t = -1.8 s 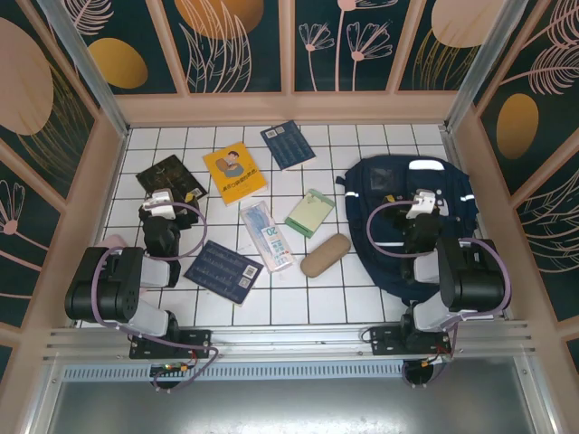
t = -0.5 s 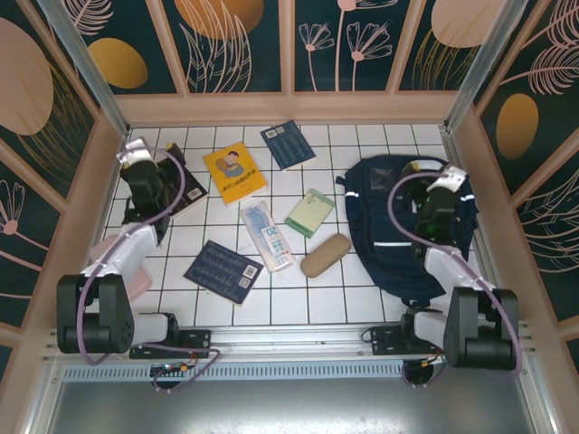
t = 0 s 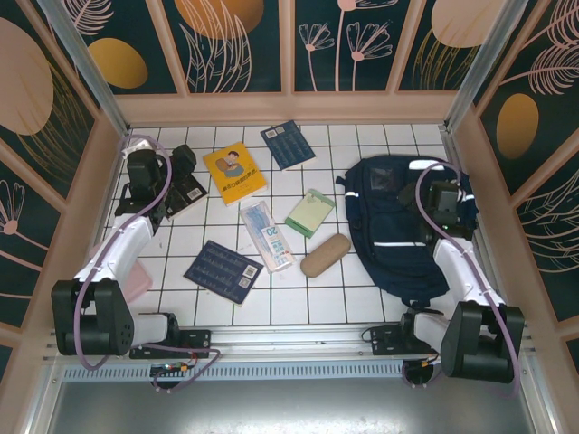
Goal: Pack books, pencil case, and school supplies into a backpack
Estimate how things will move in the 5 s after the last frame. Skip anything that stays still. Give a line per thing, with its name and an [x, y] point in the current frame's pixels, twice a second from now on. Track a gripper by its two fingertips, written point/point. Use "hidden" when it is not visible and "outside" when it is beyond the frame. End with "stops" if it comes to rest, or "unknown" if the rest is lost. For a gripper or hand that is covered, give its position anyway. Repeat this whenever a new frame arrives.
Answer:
navy backpack: [409, 224] [390, 213] [370, 204] [349, 194] [349, 194] [350, 193] [344, 185] [338, 179] stops
green calculator: [309, 212] [304, 211] [287, 201] [270, 192] stops
brown glasses case: [326, 255] [318, 255] [296, 250] [274, 245] [274, 245] [274, 245] [270, 239] stops
clear stationery case: [267, 237] [267, 237] [258, 238] [249, 240] stops
left gripper: [184, 146]/[193, 153] [200, 148]/[209, 160] [238, 168]/[246, 183] [277, 188]/[282, 205] [297, 198]/[300, 214] [293, 206]/[295, 220] [289, 191]/[290, 197] [287, 184]/[287, 188] [288, 177]/[288, 181] [290, 166]/[290, 170] [293, 154]/[293, 159]
right gripper: [398, 199]/[407, 185] [343, 212]/[346, 205] [337, 199]/[342, 191] [332, 185]/[337, 176] [380, 212]/[387, 198] [381, 222]/[387, 211] [376, 212]/[380, 206] [370, 199]/[373, 194] [367, 197]/[370, 191] [366, 205]/[370, 198] [365, 214]/[370, 205]

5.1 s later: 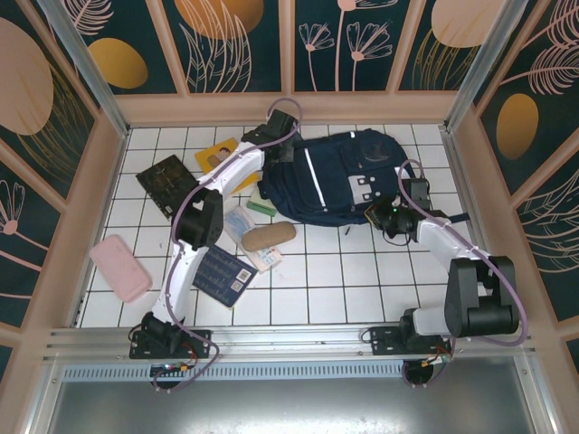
navy backpack: [335, 177] [333, 173] [331, 169] [331, 168] [330, 167] [329, 166] [330, 165] [330, 166] [328, 168] [325, 165] [325, 164]
left gripper: [293, 152]/[293, 156] [319, 187]/[317, 196] [344, 223]/[341, 236] [354, 222]/[351, 235] [358, 217]/[357, 226] [355, 216]/[354, 222] [336, 219]/[334, 223] [329, 216]/[328, 221] [326, 214]/[325, 218] [326, 213]/[325, 218] [349, 213]/[347, 222]
right gripper: [365, 215]/[370, 206] [362, 209]/[367, 202] [360, 204]/[363, 198] [360, 202]/[363, 197] [360, 201]/[363, 197] [359, 201]/[362, 197] [361, 203]/[365, 197] [362, 202]/[366, 195] [355, 206]/[361, 197] stops

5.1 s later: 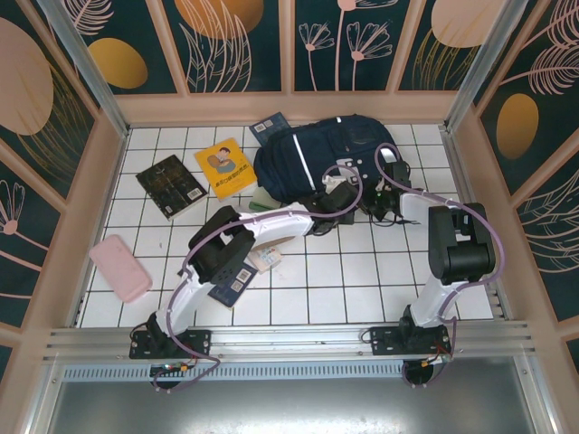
navy backpack: [325, 164] [325, 164] [325, 164] [325, 164] [327, 164] [337, 165] [347, 167] [357, 169] [362, 169] [369, 170] [379, 173]
green calculator: [269, 193] [269, 193] [269, 193] [269, 193] [270, 193] [274, 197] [279, 202] [285, 208] [287, 212] [291, 216] [295, 218]
left gripper: [355, 213]/[353, 223] [356, 214]/[354, 224] [356, 215]/[354, 223] [356, 216]/[355, 222] [352, 215]/[351, 221] [330, 212]/[330, 217] [315, 209]/[314, 213] [325, 208]/[323, 213] [328, 213]/[326, 218] [328, 212]/[326, 216] [325, 194]/[323, 199]
right gripper: [354, 202]/[356, 196] [354, 202]/[356, 196] [354, 202]/[357, 196] [355, 202]/[358, 196] [358, 202]/[361, 196] [373, 202]/[376, 196] [381, 201]/[386, 195] [367, 200]/[374, 190] [363, 208]/[369, 199] [366, 214]/[371, 207] [397, 209]/[401, 204]

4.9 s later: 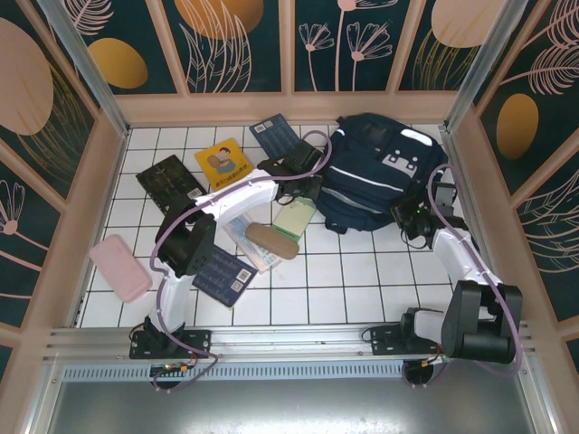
navy backpack: [378, 172] [385, 178] [385, 181] [386, 184] [387, 184] [388, 184] [365, 186] stops
left gripper: [319, 190]/[318, 194] [348, 211]/[345, 219] [353, 216]/[350, 222] [353, 214]/[350, 218] [344, 194]/[342, 199] [332, 167]/[331, 172] [317, 156]/[317, 163] [307, 155]/[307, 169] [302, 164]/[303, 180] [308, 173]/[309, 187] [313, 168]/[314, 179]
right gripper: [392, 211]/[395, 205] [419, 204]/[423, 197] [377, 215]/[383, 207] [369, 223]/[374, 216] [372, 225]/[376, 219] [367, 226]/[372, 221] [318, 211]/[322, 205] [316, 193]/[319, 184] [326, 208]/[328, 199] [326, 216]/[330, 211] [320, 213]/[322, 206]

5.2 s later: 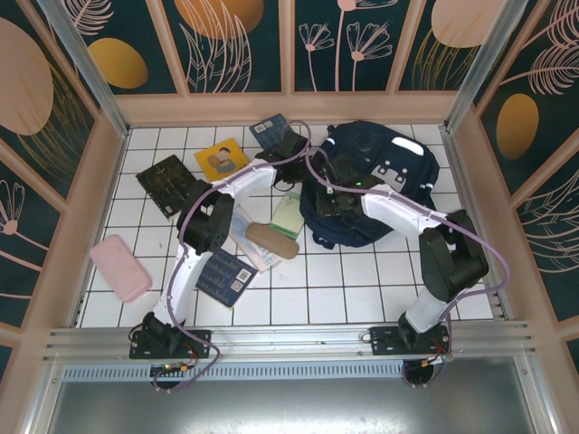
navy backpack: [366, 184] [367, 183] [369, 180] [365, 202] [373, 199] stops
yellow book: [226, 169] [226, 169] [226, 169] [226, 169] [226, 169] [226, 169] [227, 170] [230, 176] [230, 182] [234, 180] [237, 179]
green calculator: [289, 215] [289, 215] [289, 215] [274, 213] [270, 210] stops
left gripper: [316, 166]/[316, 175] [316, 171]/[316, 178] [315, 174]/[315, 179] [322, 168]/[322, 173] [321, 154]/[321, 166] [284, 146]/[287, 160] [248, 146]/[253, 159] [248, 165]/[252, 177] [245, 173]/[249, 186] [237, 177]/[241, 189] [229, 181]/[233, 191]
right gripper: [318, 212]/[319, 204] [333, 211]/[338, 207] [331, 212]/[335, 209] [309, 225]/[311, 220] [316, 216]/[318, 209] [304, 190]/[305, 181] [284, 169]/[285, 156] [265, 174]/[266, 162] [255, 180]/[257, 168] stops

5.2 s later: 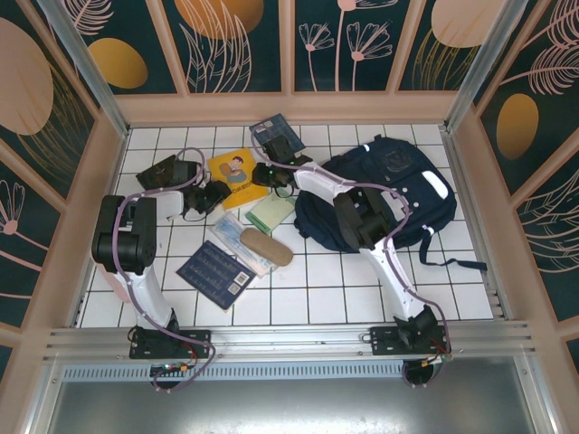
navy backpack: [375, 197] [375, 197] [375, 197] [375, 197] [375, 197] [375, 197] [374, 196] [365, 184] [366, 183] stops
yellow book: [238, 179] [237, 175] [235, 173] [237, 171] [238, 168] [240, 165] [242, 160] [270, 161] hidden hidden hidden
left gripper: [225, 183]/[230, 193] [227, 179]/[231, 187] [230, 179]/[233, 185] [231, 181]/[233, 185] [231, 177]/[233, 181] [232, 173]/[233, 177] [233, 169]/[235, 174] [260, 169]/[261, 174] [289, 177]/[291, 182] [319, 185]/[320, 190] [348, 193]/[349, 198]
right gripper: [252, 180]/[253, 171] [252, 179]/[253, 172] [249, 179]/[250, 172] [261, 175]/[261, 162] [294, 199]/[299, 192] [327, 223]/[337, 222] [327, 218]/[332, 217] [332, 173]/[336, 173] [340, 165]/[343, 163] [348, 156]/[351, 153] [356, 148]/[358, 144]

